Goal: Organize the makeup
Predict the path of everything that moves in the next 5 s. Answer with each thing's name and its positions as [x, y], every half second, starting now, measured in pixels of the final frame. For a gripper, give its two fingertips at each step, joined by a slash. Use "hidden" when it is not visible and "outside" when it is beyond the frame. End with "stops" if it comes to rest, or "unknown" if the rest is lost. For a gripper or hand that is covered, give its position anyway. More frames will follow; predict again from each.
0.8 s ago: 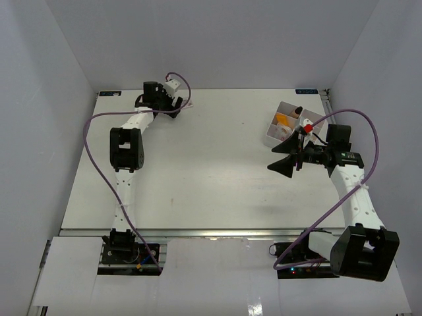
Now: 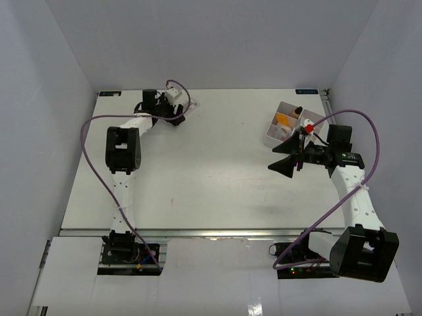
small clear makeup packet: [189, 108] [189, 109] [190, 111] [190, 112] [189, 117] [204, 134] [235, 161] [252, 162] [260, 161] [263, 160] [266, 155]
robot's left gripper: [175, 111]/[185, 120] [176, 114]/[190, 121] [177, 104]/[192, 110] [181, 109]/[195, 115] [184, 111]/[196, 116] [196, 134]/[207, 137] [228, 165]/[239, 171] [245, 162]/[256, 170] [253, 159]/[264, 167] [254, 158]/[265, 169] [254, 158]/[267, 172]
robot's right gripper: [268, 165]/[272, 150] [268, 165]/[273, 149] [268, 165]/[273, 150] [268, 165]/[273, 150] [268, 165]/[273, 150] [269, 160]/[276, 149] [263, 150]/[268, 147] [259, 151]/[265, 152] [260, 152]/[263, 153] stops

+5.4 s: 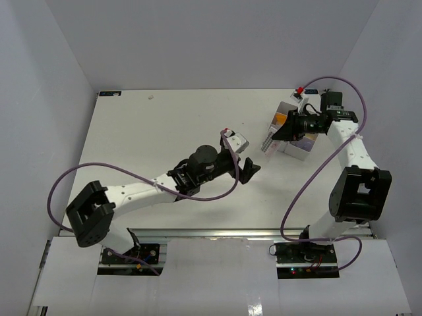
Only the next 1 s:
small clear makeup packet: [271, 143] [282, 127] [283, 124]
robot's left gripper: [245, 150]/[260, 167] [214, 168]/[229, 185] [202, 175]/[218, 190]
robot's right gripper: [272, 137]/[273, 137] [284, 121]/[286, 119] [283, 119]/[285, 117]

